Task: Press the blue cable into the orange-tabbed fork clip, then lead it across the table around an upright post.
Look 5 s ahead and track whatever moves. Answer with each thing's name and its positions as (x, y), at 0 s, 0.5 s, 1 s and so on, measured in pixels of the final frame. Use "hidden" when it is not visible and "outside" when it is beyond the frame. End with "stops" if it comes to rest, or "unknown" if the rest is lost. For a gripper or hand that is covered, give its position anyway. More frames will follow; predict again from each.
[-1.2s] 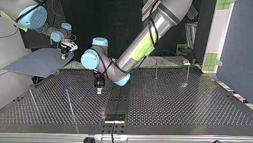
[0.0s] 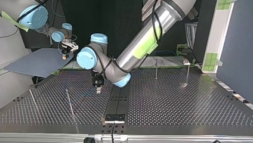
robot's left gripper: (98, 89) (93, 86) (78, 80) (73, 84) (79, 88) (82, 89) stops

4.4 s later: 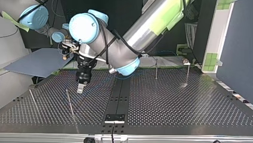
robot's left gripper: (81, 89) (82, 89) (87, 88) (93, 81) (106, 74) (125, 72) (130, 66) (135, 58) (143, 49) (150, 45) (157, 42)

